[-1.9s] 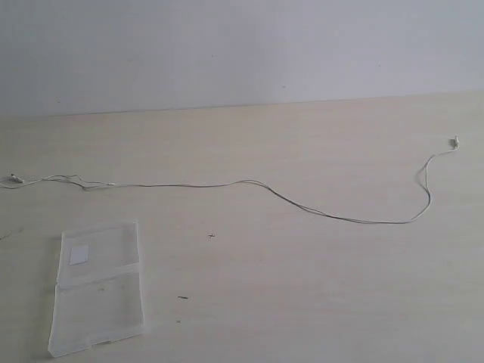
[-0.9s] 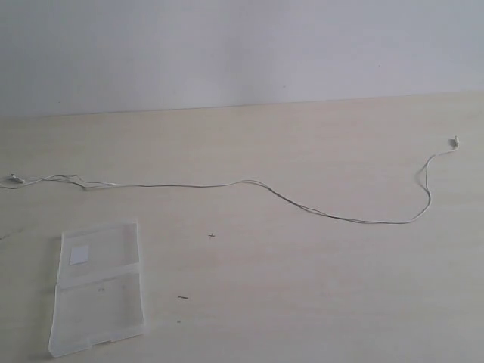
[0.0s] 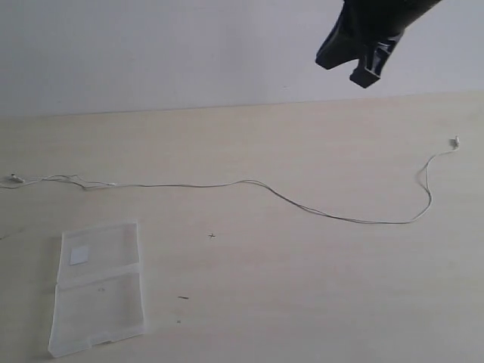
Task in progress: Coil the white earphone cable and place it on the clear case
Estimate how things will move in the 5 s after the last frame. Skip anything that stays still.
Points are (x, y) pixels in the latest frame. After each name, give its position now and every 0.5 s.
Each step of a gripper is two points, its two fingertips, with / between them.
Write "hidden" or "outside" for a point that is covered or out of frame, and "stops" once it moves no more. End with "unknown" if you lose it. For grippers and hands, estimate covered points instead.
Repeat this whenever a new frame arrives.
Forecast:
white earphone cable: (234, 184) (234, 184) (234, 184) (234, 184) (234, 184) (234, 184) (234, 184) (236, 184) (223, 155) (216, 137) (217, 126)
robot's right gripper: (319, 66)/(319, 66) (284, 105)/(284, 105) (259, 140)/(259, 140) (252, 169)/(252, 169) (245, 169)/(248, 161) (250, 189)/(254, 175) (252, 196)/(256, 182) (260, 189)/(260, 188) (253, 105)/(254, 105) (206, 99)/(206, 99) (252, 20)/(253, 19)

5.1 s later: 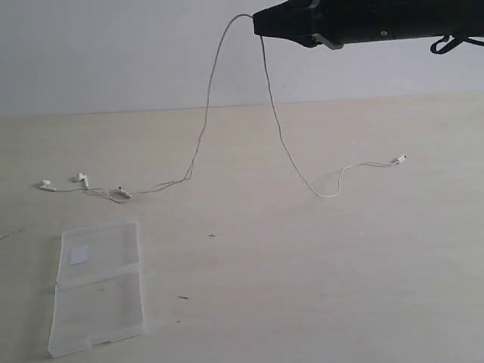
white earphone cable: (223, 125) (223, 112) (229, 97) (277, 110) (272, 117) (274, 117) (274, 119) (285, 114) (287, 113) (280, 118) (281, 119)
robot's left gripper: outside outside outside outside outside (146, 155)/(169, 173) (234, 132)/(265, 163) (251, 121)/(291, 155) (260, 120)/(299, 151) (292, 130)/(294, 131) (273, 118)/(319, 145)
robot's right gripper: (253, 22)/(254, 22) outside outside outside outside outside outside outside outside outside outside

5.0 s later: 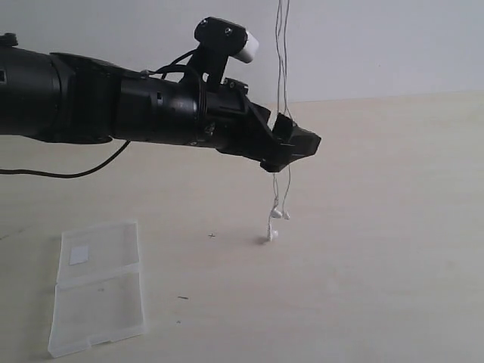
white earphone cable: (281, 119) (284, 116) (281, 119) (279, 121) (272, 115) (268, 104) (270, 93) (277, 81) (291, 107) (276, 119) (236, 110)
robot's left gripper: (273, 118)/(319, 145) (275, 114)/(313, 136) (301, 133)/(302, 133) (300, 135)/(301, 136) (293, 117)/(294, 118) (291, 76)/(293, 77) (280, 88)/(281, 89) (246, 17)/(247, 18) outside outside outside
robot's right gripper: outside outside outside outside outside outside outside outside outside (386, 132)/(387, 131) (338, 128)/(371, 113)

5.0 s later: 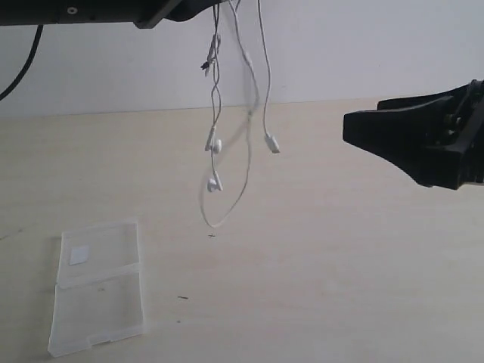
white earphone cable: (236, 110) (244, 125) (237, 129) (234, 129) (231, 130) (232, 116) (231, 113) (253, 127) (247, 127) (239, 113) (237, 112)
robot's right gripper: (338, 128)/(371, 113) (324, 135)/(360, 116) (316, 121)/(353, 94) (303, 121)/(339, 98) (267, 138)/(294, 113) (254, 141)/(283, 113) (251, 126)/(283, 99) (223, 126)/(266, 94) (222, 124)/(265, 95) (213, 113)/(256, 92) (190, 109)/(236, 85)

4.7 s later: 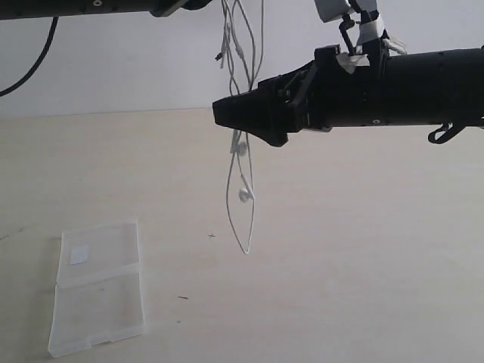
white earphone cable: (240, 118) (235, 108) (229, 98) (236, 97) (252, 101) (260, 102) (263, 101) (247, 101) (237, 101) (229, 106) (220, 112)
robot's right gripper: (211, 114)/(254, 93) (191, 108)/(238, 84) (192, 108)/(239, 84) (193, 108)/(240, 84) (222, 96)/(227, 93) (224, 95)/(227, 94) (233, 95)/(236, 94) (204, 101)/(226, 88) (199, 103)/(229, 86) (194, 105)/(228, 85) (182, 113)/(214, 90)

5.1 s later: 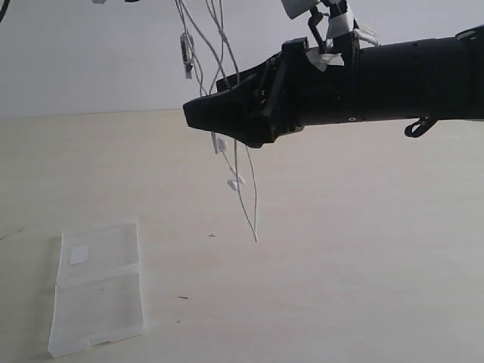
white earphone cable: (222, 112) (205, 112) (202, 110) (207, 101) (236, 109) (254, 103) (268, 66) (273, 50) (269, 62) (281, 59) (281, 50)
robot's left gripper: outside outside outside outside outside outside outside (222, 67)/(223, 68) (236, 111)/(240, 111) (227, 117)/(260, 117) (218, 73)/(253, 73)
robot's right gripper: (182, 114)/(214, 90) (187, 114)/(219, 91) (183, 115)/(215, 91) (185, 115)/(217, 91) (189, 107)/(219, 89) (221, 99)/(221, 99) (271, 34)/(271, 34) outside (262, 20)/(263, 20) (272, 0)/outside outside

